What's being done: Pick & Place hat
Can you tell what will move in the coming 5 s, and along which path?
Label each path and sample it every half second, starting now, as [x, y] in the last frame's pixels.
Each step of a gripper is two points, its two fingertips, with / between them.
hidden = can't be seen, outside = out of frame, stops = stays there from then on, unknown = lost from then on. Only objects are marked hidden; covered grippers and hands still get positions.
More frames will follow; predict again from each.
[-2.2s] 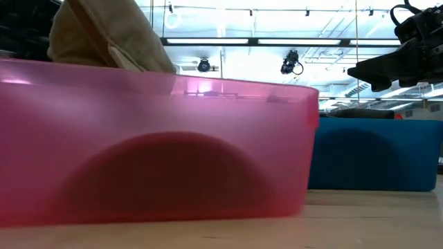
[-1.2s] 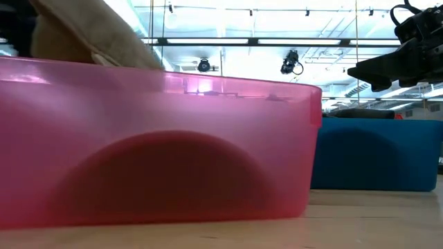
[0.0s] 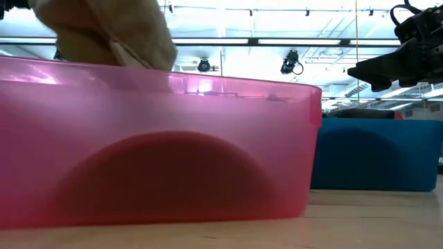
beige cap: [107, 38] [134, 38] [161, 38] [183, 40] [201, 45] [176, 69] [174, 73] [172, 76] [170, 80] [219, 59] [298, 28]
pink translucent plastic bin: [154, 145] [161, 144] [168, 143] [172, 142] [172, 142] [172, 142] [172, 143] [172, 144] [172, 145] [189, 138] [221, 125]
robot's left gripper: [92, 16]/outside [65, 5]/outside outside outside outside outside [128, 65]/[126, 63] [146, 52]/[137, 39] outside [110, 94]/[100, 85] [139, 70]/[128, 55]

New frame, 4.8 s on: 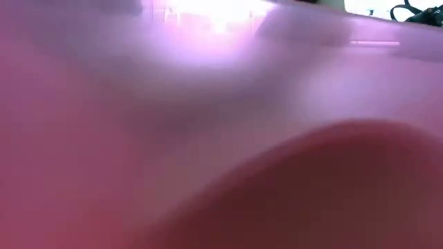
beige cap: [298, 28] hidden hidden hidden hidden hidden [190, 69] [178, 69] [170, 69] stops
pink translucent plastic bin: [220, 126] [221, 124] [232, 124] [253, 124] [274, 123] [247, 128] [186, 139] [161, 144] stops
robot's left gripper: [127, 98]/[115, 88] [148, 61]/[138, 44] [101, 68]/[84, 48] [131, 47]/[113, 22] [155, 89]/[145, 73] [156, 130]/[152, 122] [153, 129]/[152, 128] [156, 121]/[156, 120] [140, 86]/[139, 85] [117, 26]/[115, 25] [91, 42]/[72, 46]

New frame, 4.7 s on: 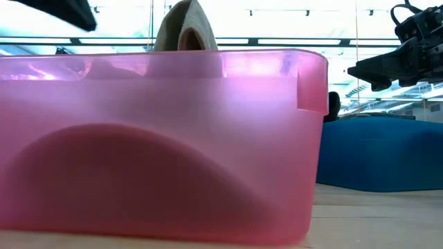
beige cap: [170, 69] [170, 69] [170, 69] [170, 69] [170, 69] [178, 67] [193, 63] [204, 61] [207, 59] [215, 53] [215, 50]
robot's left gripper: [95, 27]/[92, 27] [103, 43]/[65, 53] [132, 83]/[104, 98] [111, 42]/[84, 48] [137, 90]/[100, 104] [135, 90]/[130, 92] [187, 22]/[185, 22] [211, 41]/[210, 42] [220, 30]/[219, 31] [227, 25]/[227, 26] [225, 15]/[225, 16]

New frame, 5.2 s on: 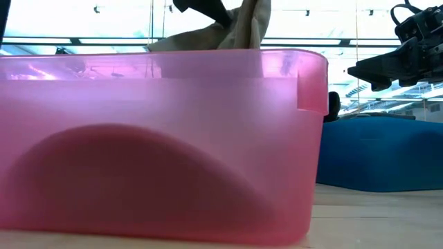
beige cap: [216, 50] [211, 61] [199, 55] [187, 49] [189, 49] [212, 58] [224, 62] [227, 62] stops
pink translucent plastic bin: [161, 144] [161, 144] [161, 144] [161, 144] [169, 143] [189, 140] [197, 138] stops
robot's left gripper: [225, 18]/[225, 19] [209, 40]/[210, 41] [188, 36]/[187, 34] [197, 6]/outside [165, 85]/[163, 83] [173, 156]/[170, 154] [175, 83]/[155, 57] outside outside [198, 5]/outside [136, 2]/outside

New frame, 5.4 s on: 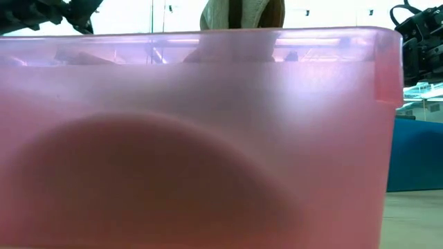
robot's left gripper: outside [109, 12]/outside [106, 54]/[86, 45] stops

